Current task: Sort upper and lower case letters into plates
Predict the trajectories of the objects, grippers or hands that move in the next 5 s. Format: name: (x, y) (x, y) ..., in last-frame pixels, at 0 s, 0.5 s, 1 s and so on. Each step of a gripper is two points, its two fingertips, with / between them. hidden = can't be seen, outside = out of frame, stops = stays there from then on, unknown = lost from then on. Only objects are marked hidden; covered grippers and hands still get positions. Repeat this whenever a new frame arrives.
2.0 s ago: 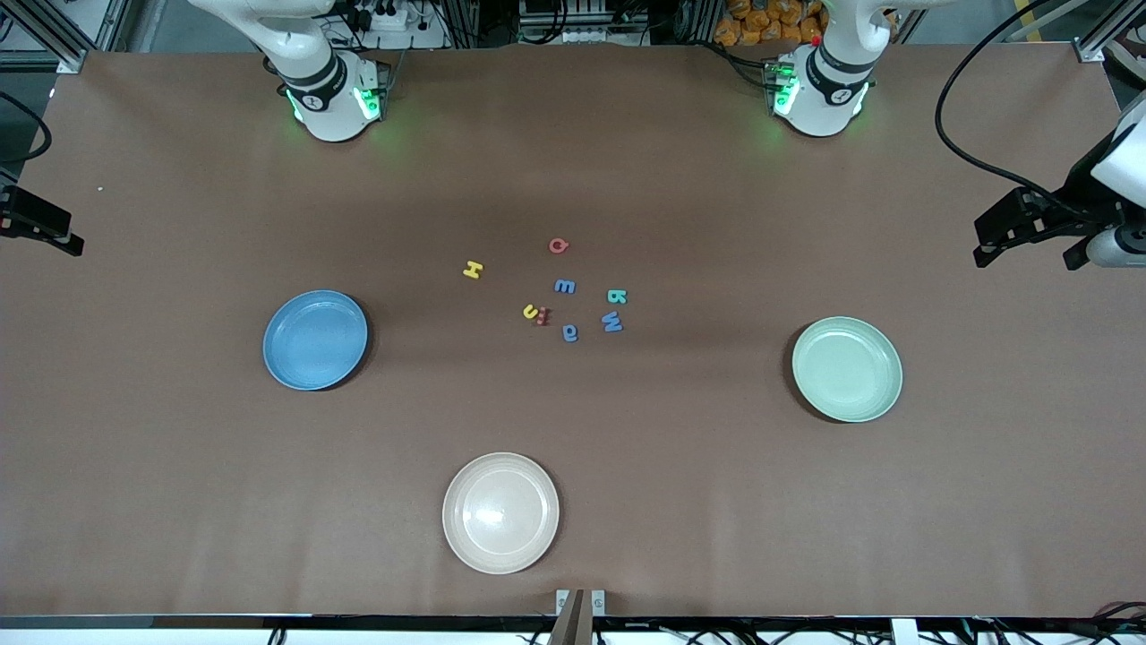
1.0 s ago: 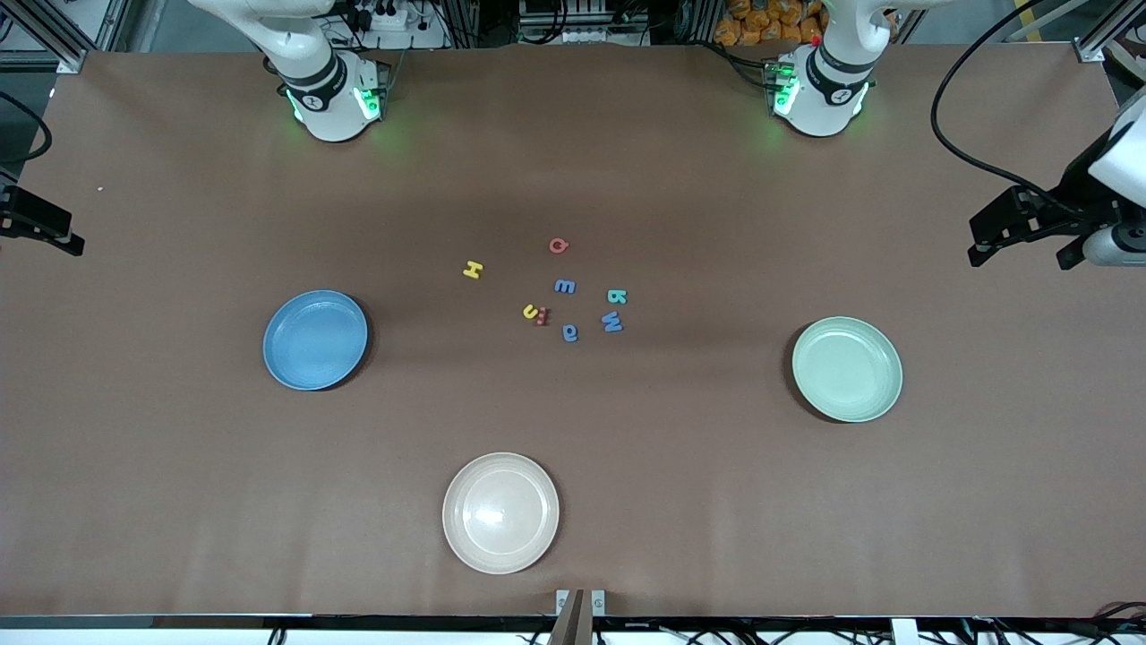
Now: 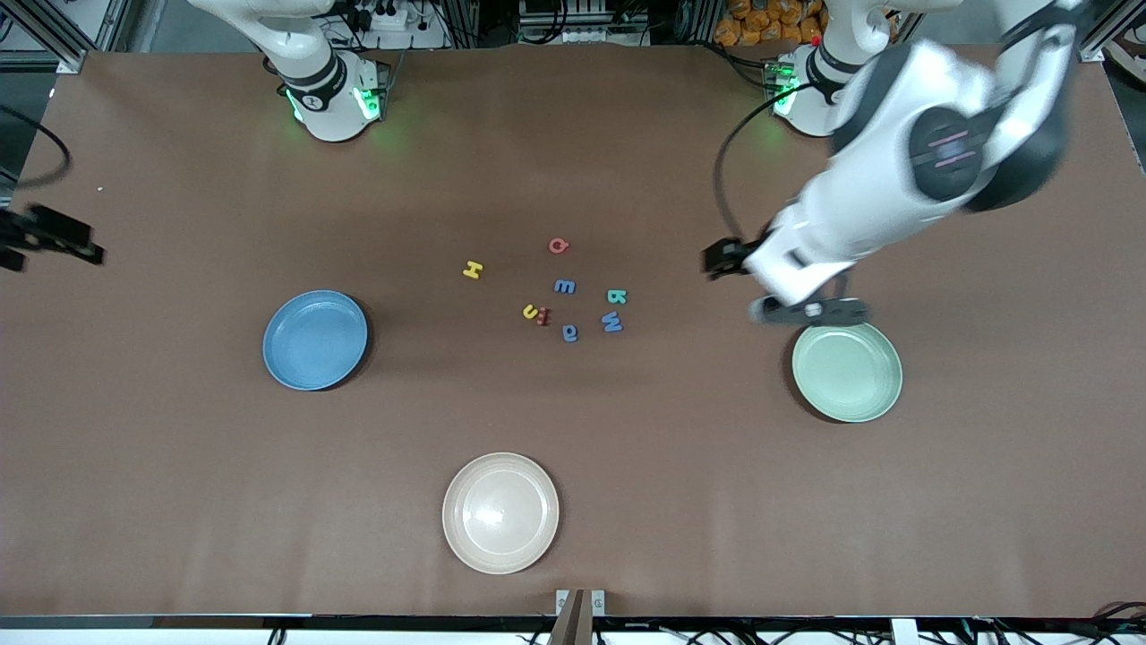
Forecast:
robot's left gripper: (709, 276)/(770, 278) (632, 312)/(685, 302) (621, 302)/(670, 299) (613, 300)/(663, 296) (616, 307)/(660, 301) (594, 296)/(629, 290) (604, 302)/(635, 297) (599, 300)/(628, 295) (604, 300)/(622, 297) (609, 303)/(627, 300) (642, 312)/(661, 308)
robot's right gripper: (34, 267)/(106, 261) (115, 326)/(179, 321) (168, 345)/(227, 348) (268, 348)/(323, 360) (271, 340)/(326, 354) (269, 333)/(323, 348) (294, 338)/(347, 356) (341, 340)/(390, 363) (340, 340)/(388, 365) (354, 335)/(400, 364) (395, 326)/(440, 354)

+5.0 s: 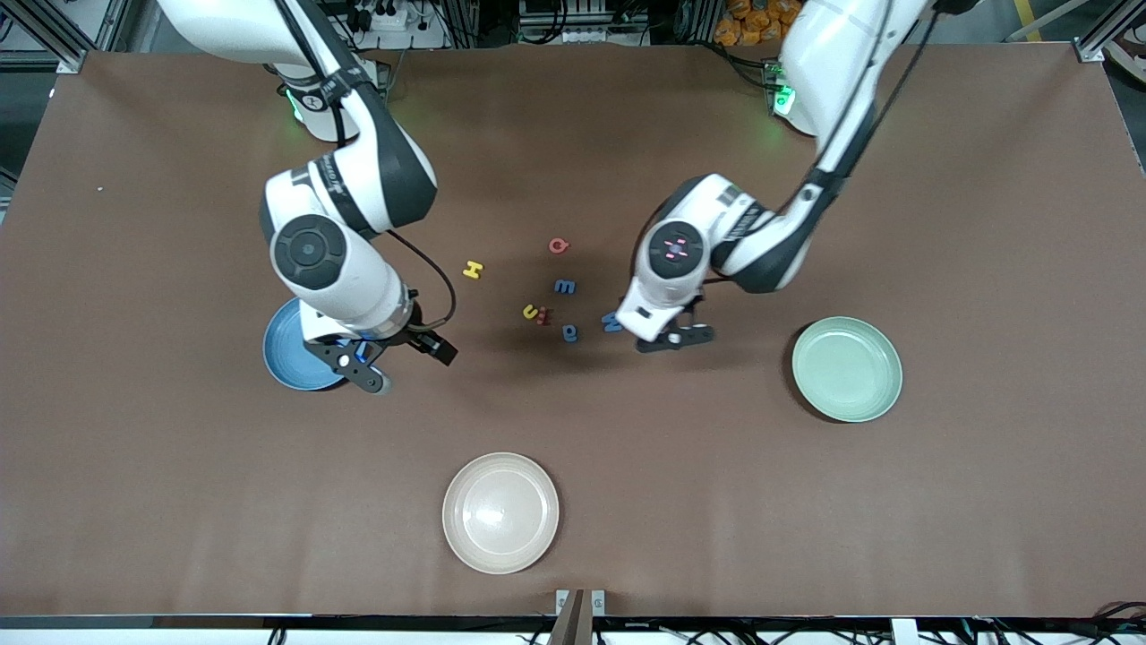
red letter w: (543, 317) (543, 317) hidden hidden hidden hidden (543, 317) (543, 317) hidden (537, 326) (496, 356)
robot's left gripper: (647, 313)/(666, 309) (751, 323)/(772, 320) (842, 329)/(862, 327) (816, 338)/(853, 337) (812, 341)/(860, 339) (800, 342)/(848, 338) (780, 351)/(827, 338) (738, 349)/(780, 327) (704, 347)/(743, 320) (697, 352)/(735, 324) (666, 342)/(704, 313)
robot's right gripper: (398, 326)/(442, 354) (455, 321)/(497, 350) (498, 300)/(544, 317) (516, 296)/(560, 308) (513, 298)/(556, 310) (518, 302)/(560, 316) (521, 305)/(563, 320) (521, 306)/(562, 320) (539, 311)/(551, 315) (542, 316)/(546, 317) (516, 348)/(520, 350)

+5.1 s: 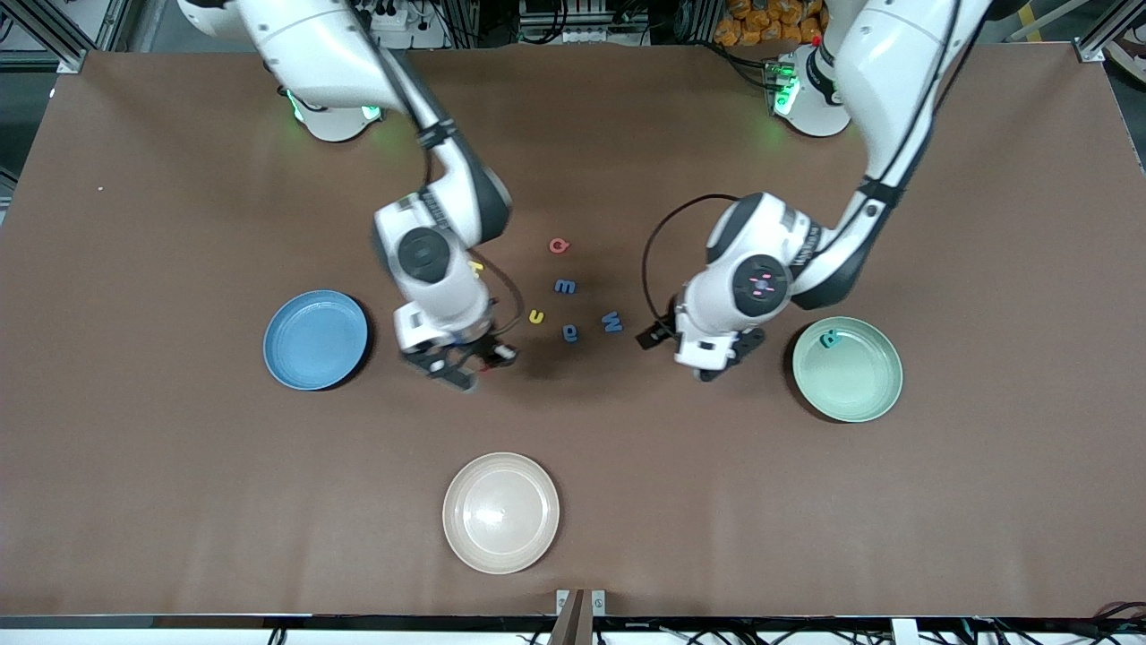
red letter w: (482, 367) (408, 359) (334, 352) hidden (306, 322) hidden hidden hidden (306, 322) stops
blue letter W: (611, 322) hidden hidden hidden hidden hidden hidden hidden (758, 335) (821, 338) (844, 346)
robot's left gripper: (649, 337)/(688, 309) (621, 323)/(663, 303) (610, 322)/(652, 304) (595, 324)/(632, 307) (599, 331)/(625, 318) (601, 331)/(616, 323) (611, 335)/(626, 327) (663, 342)/(679, 333) (760, 346)/(777, 337) (817, 346)/(833, 339) (846, 358)/(862, 351)
robot's right gripper: (493, 359)/(498, 361) (376, 387)/(380, 388) (310, 366)/(315, 367) (302, 332)/(309, 333) (276, 328)/(313, 338) (289, 339)/(334, 351) (326, 343)/(371, 357) (391, 344)/(437, 358) (455, 328)/(500, 341) (490, 313)/(533, 326) (505, 306)/(547, 320)

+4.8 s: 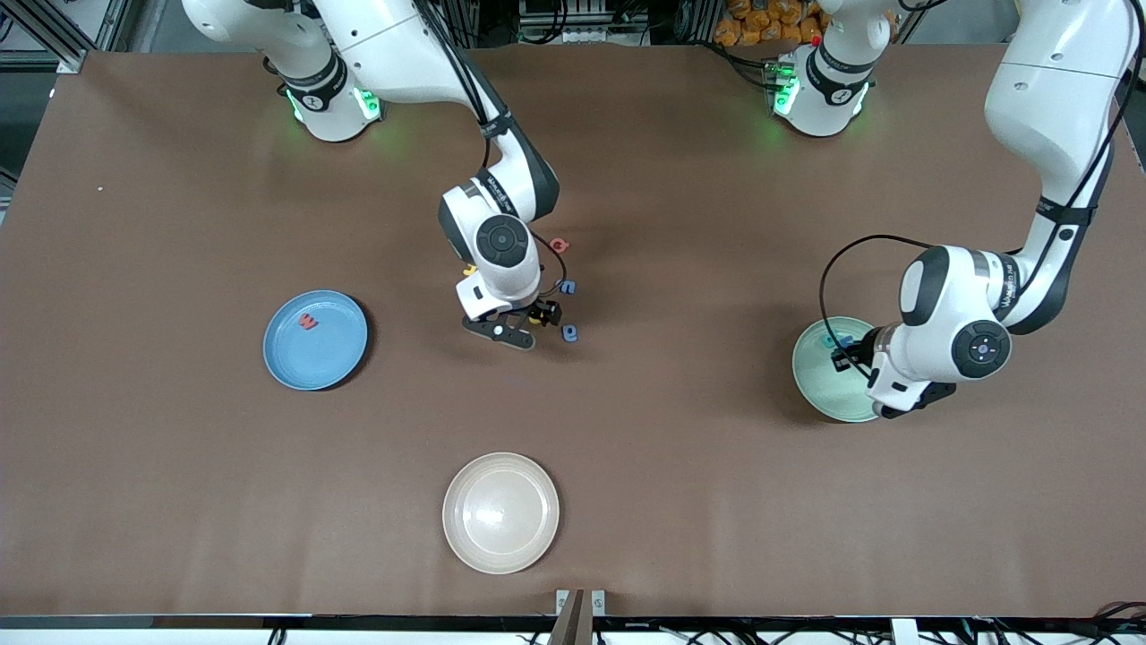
robot's left gripper: (839, 354)/(856, 348) (835, 361)/(868, 348) (815, 363)/(856, 349) (779, 358)/(824, 342) (742, 344)/(785, 322) (701, 328)/(743, 303) (638, 307)/(681, 284) (596, 293)/(635, 268) (551, 252)/(590, 227) (544, 240)/(580, 217) (546, 258)/(578, 238)
robot's right gripper: (501, 307)/(543, 321) (508, 308)/(549, 322) (513, 306)/(554, 320) (526, 313)/(550, 320) (533, 316)/(545, 320) (480, 347)/(493, 352) (353, 381)/(367, 385) (262, 384)/(275, 387) (271, 381)/(284, 384) (279, 369)/(291, 372) (281, 350)/(293, 353)

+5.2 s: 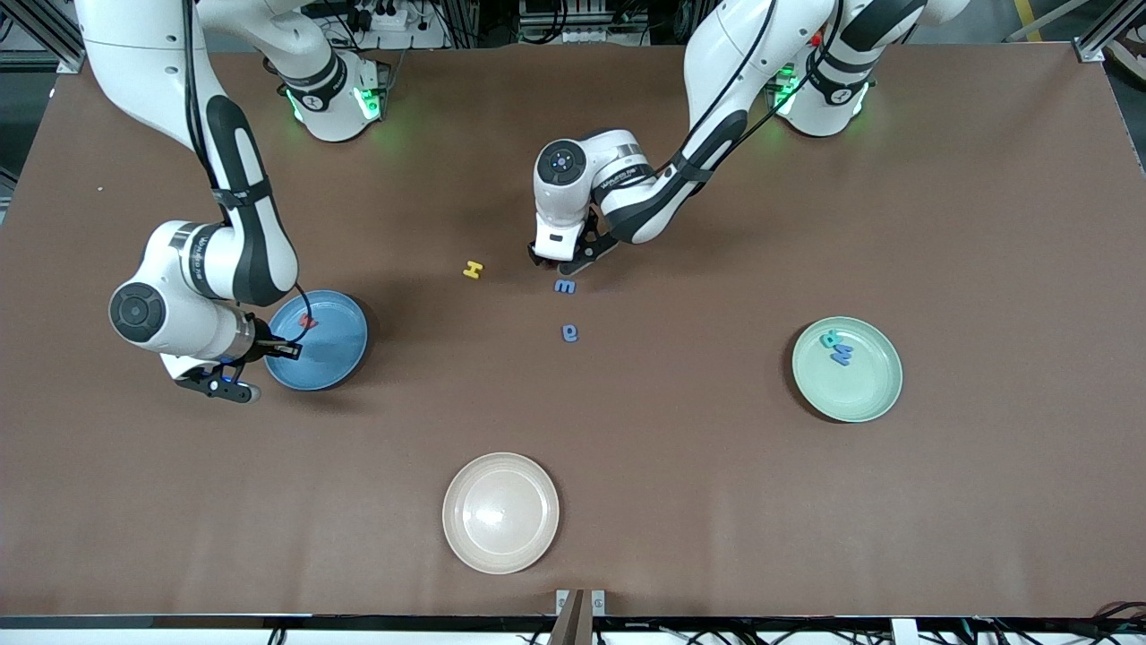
robot's left gripper: (548, 259)/(577, 240) (547, 257)/(574, 239) (546, 253)/(570, 237) (550, 250)/(566, 240) (550, 251)/(566, 240) (548, 254)/(563, 243) (551, 260)/(564, 250) (559, 271)/(572, 261) (588, 294)/(600, 282) (657, 317)/(671, 304) (751, 339)/(765, 326)
robot's right gripper: (283, 348)/(295, 351) (269, 343)/(308, 353) (267, 347)/(312, 358) (286, 358)/(332, 371) (339, 354)/(382, 373) (379, 356)/(420, 380) (333, 375)/(374, 399) (327, 379)/(368, 403) (341, 377)/(383, 400) (441, 365)/(488, 381) (509, 346)/(557, 349)

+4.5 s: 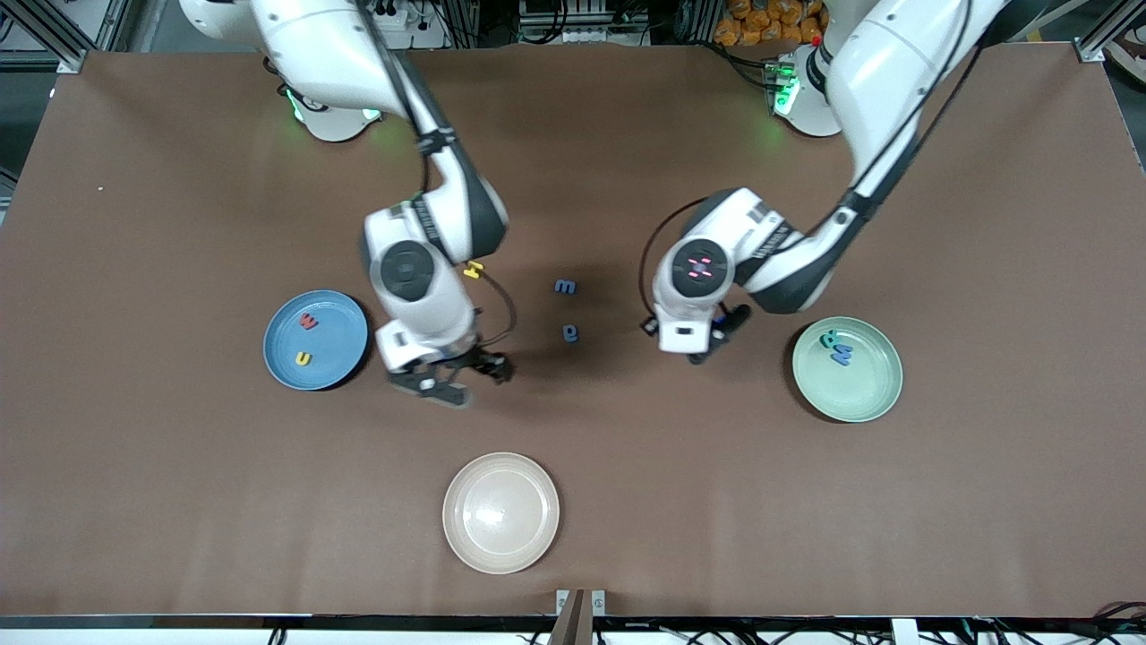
robot's left gripper: (666, 319)/(679, 306) (758, 340)/(772, 328) (818, 351)/(833, 339) (871, 355)/(887, 345) (862, 359)/(887, 344) (862, 365)/(888, 350) (828, 360)/(852, 342) (770, 345)/(793, 325) (673, 315)/(694, 292) (575, 269)/(595, 247) (514, 228)/(531, 204)
robot's right gripper: (453, 363)/(500, 378) (514, 343)/(562, 345) (540, 328)/(586, 324) (541, 332)/(585, 328) (544, 333)/(588, 329) (559, 336)/(580, 334) (563, 337)/(576, 336) (485, 379)/(499, 382) (354, 395)/(369, 398) (277, 365)/(291, 367) (274, 349)/(310, 355)

